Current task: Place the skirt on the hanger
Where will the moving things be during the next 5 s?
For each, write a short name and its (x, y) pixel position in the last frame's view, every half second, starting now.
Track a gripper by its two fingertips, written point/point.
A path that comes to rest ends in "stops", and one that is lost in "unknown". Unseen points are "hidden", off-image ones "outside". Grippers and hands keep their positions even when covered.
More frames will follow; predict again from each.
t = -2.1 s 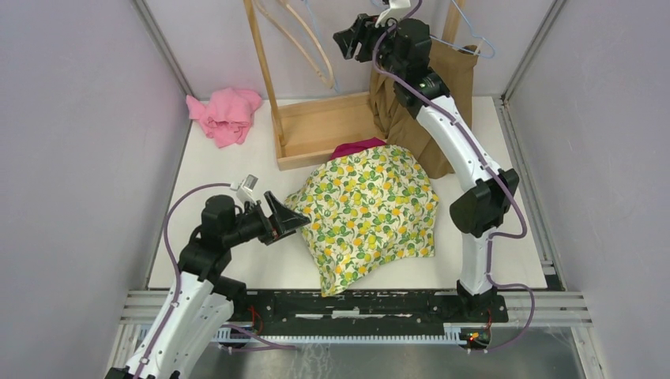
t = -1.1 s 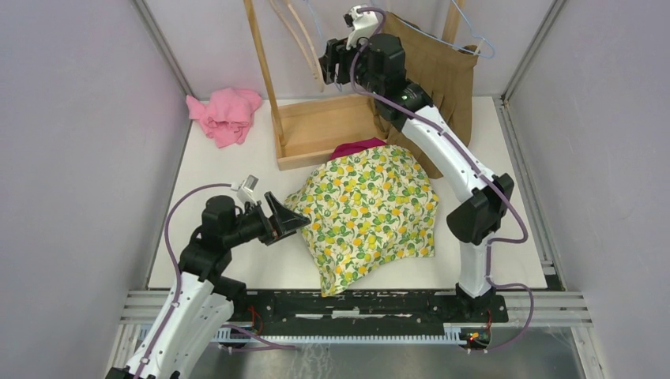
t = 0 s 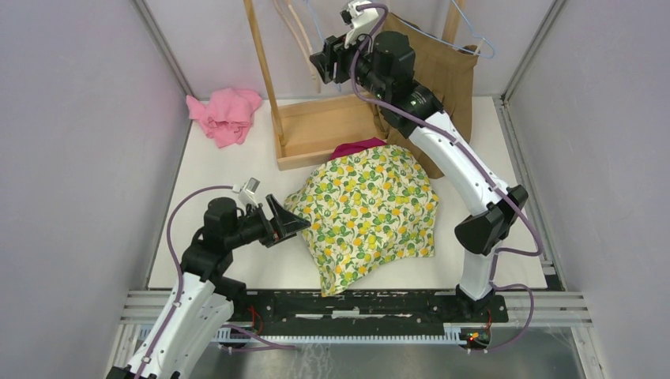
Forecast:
wooden hanger: (298, 35) (287, 28) (277, 22) (290, 23) (324, 40) (376, 88) (434, 121) (454, 155) (466, 171) (465, 176) (464, 176)
robot's left gripper: (296, 232)/(309, 223) (297, 232)/(310, 224) (297, 234)/(310, 225) (297, 235)/(310, 226) (297, 234)/(310, 226) (297, 227)/(311, 220) (296, 216)/(311, 209) (293, 222)/(309, 213) (307, 241)/(328, 237) (302, 249)/(325, 245) (304, 259)/(323, 251)
robot's right gripper: (312, 56)/(329, 47) (303, 61)/(317, 54) (311, 58)/(312, 58) (312, 59)/(312, 59) (348, 63)/(349, 63) (408, 126)/(408, 125) (468, 178)/(468, 178) (486, 202)/(486, 202) (488, 210)/(489, 210) stops

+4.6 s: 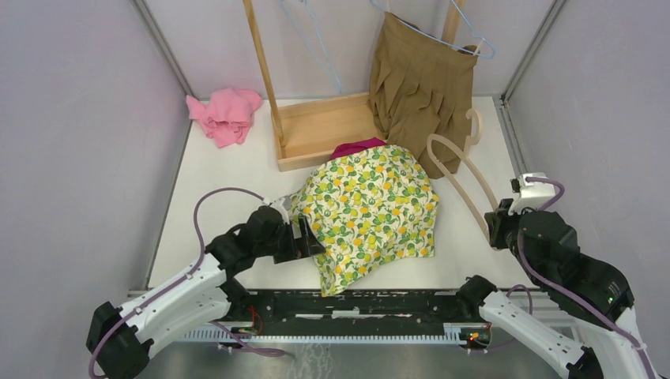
wooden hanger: (465, 177) (464, 176) (462, 175) (459, 175) (451, 176) (406, 193) (364, 215) (356, 235) (355, 251) (355, 260) (352, 256)
robot's left gripper: (302, 255)/(324, 250) (305, 259)/(323, 250) (307, 253)/(324, 244) (313, 247)/(323, 242) (321, 236)/(321, 236) (322, 233)/(322, 233) (311, 238)/(315, 236) (295, 248)/(299, 245) (301, 252)/(308, 249) (302, 256)/(314, 253) (307, 265)/(319, 264)
robot's right gripper: (487, 213)/(488, 213) (488, 211)/(488, 211) (487, 210)/(488, 210) (486, 210)/(486, 210) (484, 211)/(484, 211) (436, 220)/(437, 220) (410, 233)/(411, 233) (400, 252)/(400, 252) (403, 264)/(403, 264) (399, 268)/(399, 268) (393, 264)/(394, 263)

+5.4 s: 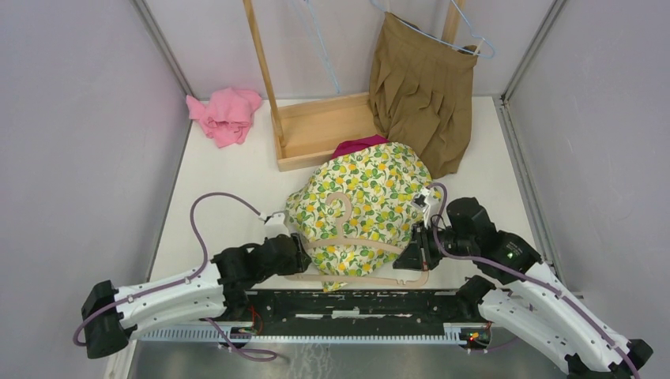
wooden hanger: (351, 255) (352, 254) (353, 257) (353, 257) (353, 257) (354, 259) (356, 258) (358, 258) (366, 241) (358, 230) (354, 227)
robot's left gripper: (296, 260)/(310, 258) (307, 255)/(319, 253) (309, 261)/(319, 260) (320, 250)/(328, 250) (324, 251)/(325, 251) (326, 250)/(326, 250) (328, 249)/(328, 249) (335, 240)/(335, 240) (330, 228)/(330, 228) (302, 218)/(302, 218) (294, 238)/(309, 236)
robot's right gripper: (394, 265)/(394, 265) (396, 266)/(396, 266) (397, 268)/(397, 267) (396, 267)/(397, 267) (396, 266)/(396, 266) (398, 268)/(398, 268) (400, 269)/(400, 269) (401, 271)/(401, 271) (410, 262)/(410, 262) (402, 251)/(402, 251) (395, 246)/(396, 246)

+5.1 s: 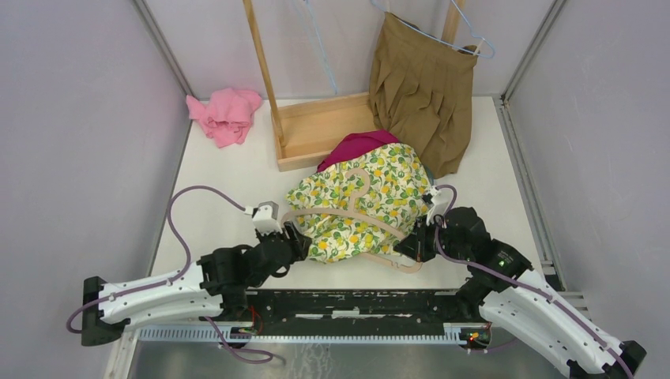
robot's left gripper: (293, 240)/(309, 238) (295, 241)/(319, 237) (288, 214)/(314, 205) (268, 188)/(290, 174) (268, 186)/(288, 171) (284, 207)/(299, 191) (285, 201)/(296, 186) (290, 198)/(295, 190) (295, 188)/(295, 188) (298, 162)/(298, 162) (298, 153)/(301, 150)

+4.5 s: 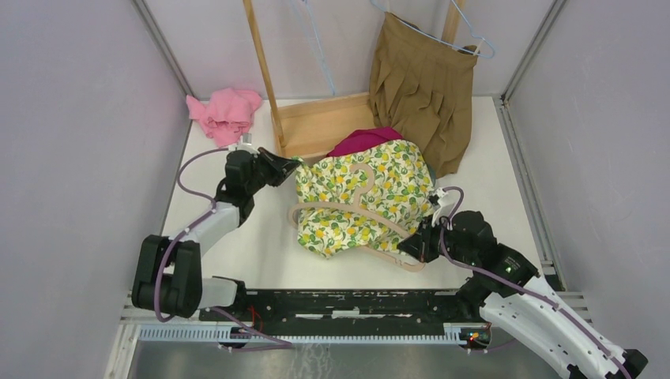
wooden hanger: (357, 223) (354, 219) (351, 214) (350, 213) (349, 213) (349, 213) (350, 211) (351, 204) (345, 201) stops
lemon-print skirt: (365, 198) (364, 195) (362, 193) (361, 192) (361, 192) (361, 190) (363, 188) (369, 186) (364, 188) (357, 192) (350, 198)
robot's left gripper: (298, 162)/(298, 162) (297, 155)/(301, 149) (282, 157)/(293, 146) (286, 203)/(300, 193) (292, 220)/(305, 211) (307, 213)/(307, 213) (317, 181)/(317, 181) (326, 160)/(326, 160) (323, 152)/(323, 152) (299, 152)/(299, 152) (278, 157)/(290, 148)
robot's right gripper: (399, 244)/(399, 244) (392, 235)/(392, 235) (390, 233)/(390, 233) (390, 234)/(390, 234) (389, 233)/(389, 233) (388, 233)/(388, 233) (390, 233)/(390, 233) (392, 229)/(392, 229) (384, 228)/(384, 228) stops

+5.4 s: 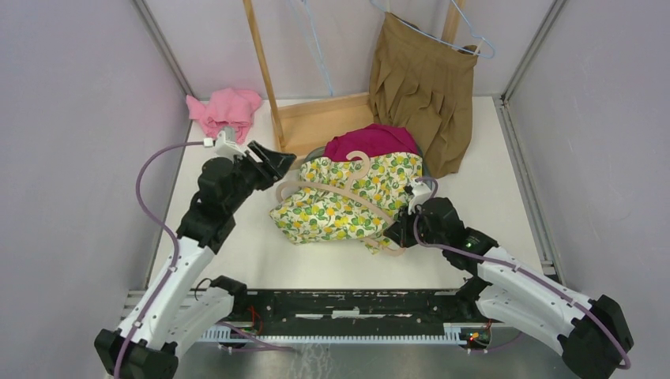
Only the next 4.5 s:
robot's left gripper: (282, 164)/(295, 156) (330, 222)/(352, 218) (347, 248)/(371, 241) (346, 240)/(367, 228) (340, 240)/(361, 227) (340, 237)/(360, 224) (338, 233)/(356, 221) (342, 222)/(345, 219) (342, 193)/(345, 191) (336, 179)/(339, 176)

